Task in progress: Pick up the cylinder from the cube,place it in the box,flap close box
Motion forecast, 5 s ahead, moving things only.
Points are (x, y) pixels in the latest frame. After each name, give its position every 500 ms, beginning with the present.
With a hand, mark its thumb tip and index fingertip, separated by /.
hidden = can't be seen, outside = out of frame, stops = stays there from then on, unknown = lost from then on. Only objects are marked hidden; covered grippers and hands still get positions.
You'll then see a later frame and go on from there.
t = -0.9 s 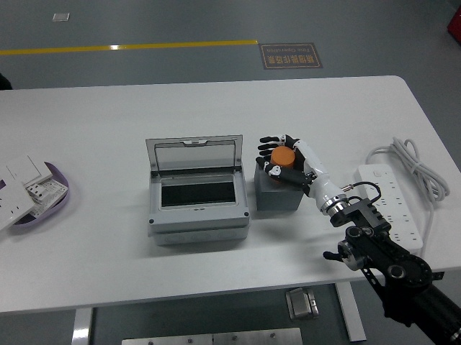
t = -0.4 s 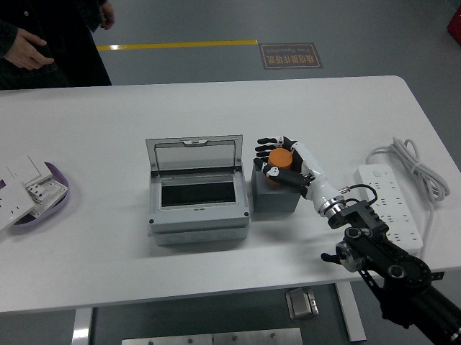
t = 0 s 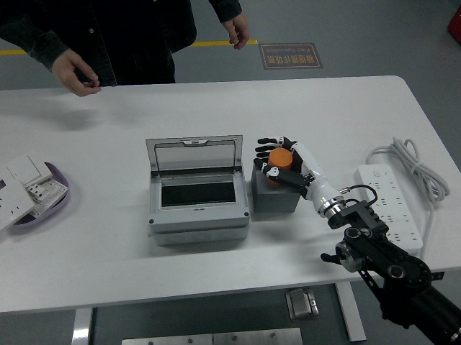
orange cylinder: (279, 166) (279, 166) (283, 149) (225, 161) (196, 190) (200, 192) (203, 194) (206, 194) (207, 194) (209, 197) (212, 198)
white and black robot hand: (255, 160)/(258, 142) (262, 156)/(259, 146) (270, 141)/(264, 128) (201, 158)/(193, 149) (172, 201)/(161, 188) (177, 203)/(168, 186) (182, 206)/(173, 187) (185, 205)/(175, 188) (182, 205)/(175, 186) (162, 215)/(160, 183) (171, 182)/(173, 143)
human hand on the left: (97, 78)/(99, 90) (156, 123)/(143, 151) (176, 139)/(147, 173) (174, 140)/(148, 177) (171, 139)/(148, 177) (172, 138)/(148, 177) (172, 138)/(148, 177) (171, 138)/(148, 177) (172, 140)/(148, 177) stops
human hand on the right: (233, 42)/(237, 48) (218, 119)/(241, 140) (212, 137)/(246, 167) (219, 137)/(246, 169) (223, 136)/(245, 171) (222, 136)/(245, 171) (222, 137)/(245, 170) (223, 137)/(245, 170) (223, 138)/(245, 170) stops

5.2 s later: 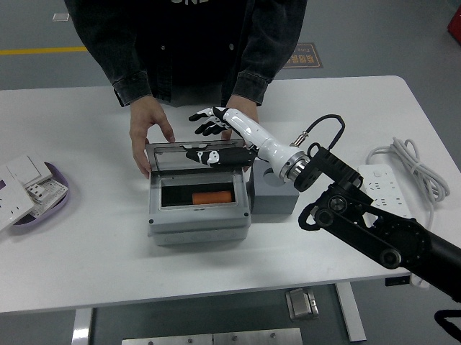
transparent hinged box lid: (195, 157) (195, 157) (195, 164) (195, 188) stops
white and black robot hand: (187, 155)/(189, 119) (196, 158)/(199, 125) (192, 179)/(191, 142) (200, 218)/(197, 182) (229, 167)/(234, 135) (288, 126)/(295, 106) (312, 114)/(314, 98) (346, 101)/(348, 88) (363, 93)/(362, 82) (374, 93)/(370, 82) (379, 92)/(375, 81)
human hand on the left: (173, 143)/(148, 177) (172, 142)/(148, 177) (173, 144)/(148, 177) (158, 130)/(131, 158) (77, 49)/(72, 75) outside outside outside outside outside outside
human hand on the right: (225, 141)/(245, 170) (225, 139)/(245, 170) (225, 140)/(246, 168) (226, 137)/(243, 160) (128, 83)/(133, 94) outside outside outside outside outside outside

